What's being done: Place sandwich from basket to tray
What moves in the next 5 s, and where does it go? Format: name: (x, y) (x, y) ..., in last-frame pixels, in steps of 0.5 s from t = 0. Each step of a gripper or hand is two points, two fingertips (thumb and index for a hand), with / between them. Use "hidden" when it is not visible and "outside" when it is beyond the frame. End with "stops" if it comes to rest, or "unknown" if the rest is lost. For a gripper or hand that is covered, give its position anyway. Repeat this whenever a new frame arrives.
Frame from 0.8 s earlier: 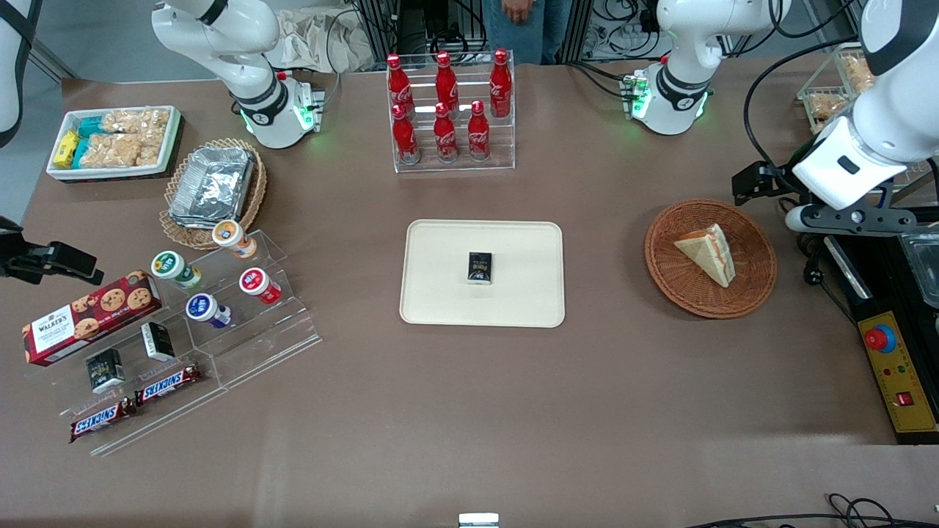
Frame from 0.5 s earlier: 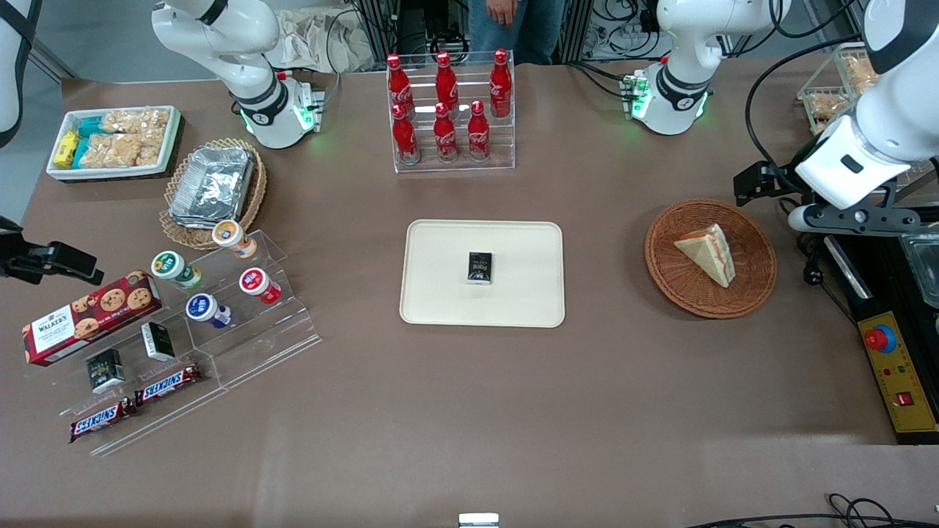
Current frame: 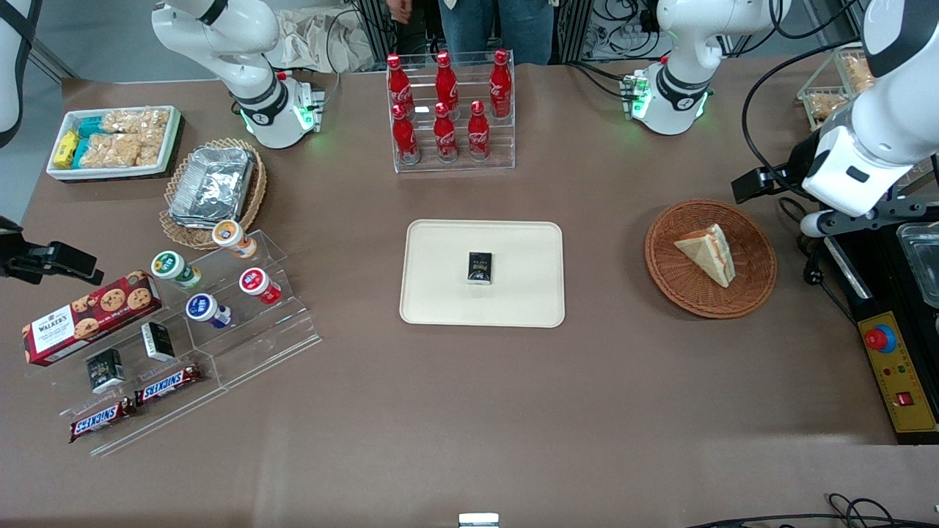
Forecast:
human hand: (409, 12)/(405, 22) (456, 18)/(452, 31) (494, 11)/(488, 23) (490, 6)/(484, 17) (487, 9)/(481, 20) (486, 14)/(480, 25) (498, 18)/(489, 30) outside outside outside outside
gripper: (738, 199)/(793, 189) (738, 201)/(789, 182) (734, 210)/(780, 188) (741, 195)/(778, 168) (741, 200)/(776, 170) (722, 224)/(754, 198) (706, 234)/(735, 209) (696, 245)/(724, 221) (690, 250)/(714, 230) (697, 244)/(706, 236) (699, 223)/(708, 217)

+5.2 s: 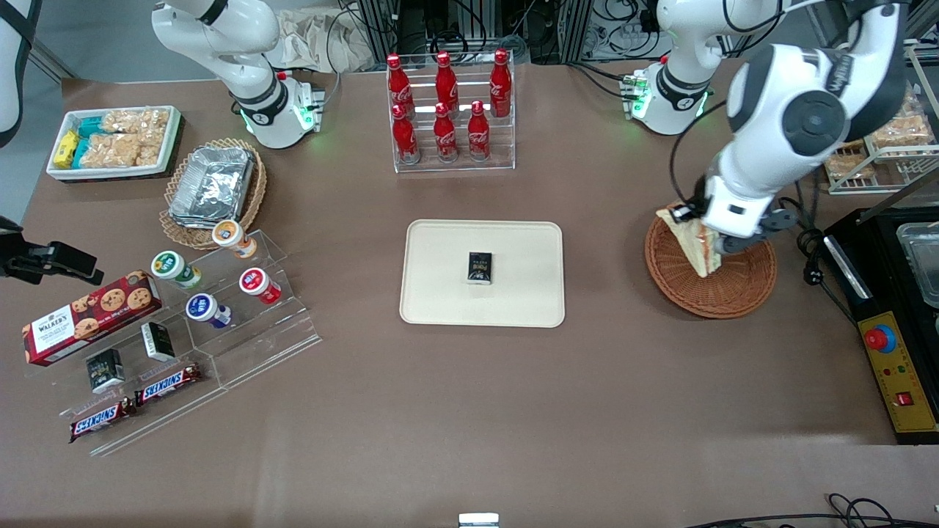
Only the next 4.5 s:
wrapped triangular sandwich: (693, 239) (624, 248) (579, 265) (559, 272) (549, 270) stops
gripper: (683, 218)/(693, 214) (603, 221)/(613, 220) (572, 237)/(581, 236) (553, 247)/(562, 247) (545, 247)/(554, 247) (538, 247)/(559, 248) (537, 251)/(578, 250) (618, 264)/(668, 260) (711, 238)/(768, 243) unknown

